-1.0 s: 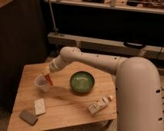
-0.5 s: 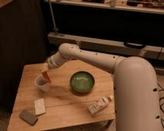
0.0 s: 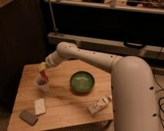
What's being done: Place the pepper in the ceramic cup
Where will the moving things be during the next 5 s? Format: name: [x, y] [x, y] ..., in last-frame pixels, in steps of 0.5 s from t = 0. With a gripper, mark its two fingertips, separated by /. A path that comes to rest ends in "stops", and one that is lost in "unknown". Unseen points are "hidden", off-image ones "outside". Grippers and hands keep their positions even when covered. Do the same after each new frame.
red chili pepper: [44, 75] [42, 74] [42, 75] [43, 75] [38, 79] [43, 82] stops
robot's right gripper: [40, 70]/[41, 69] [38, 69]/[39, 68] [35, 70]/[42, 68] [31, 71]/[46, 66] [30, 72]/[46, 66] stops

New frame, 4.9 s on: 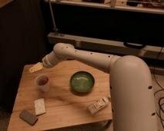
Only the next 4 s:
robot's right gripper: [29, 73]/[46, 67] [29, 73]/[45, 67] [29, 74]/[45, 68] [30, 75]/[46, 68] [30, 76]/[46, 69] [31, 77]/[46, 69] [31, 78]/[47, 70] [32, 79]/[47, 71] [34, 80]/[48, 72]

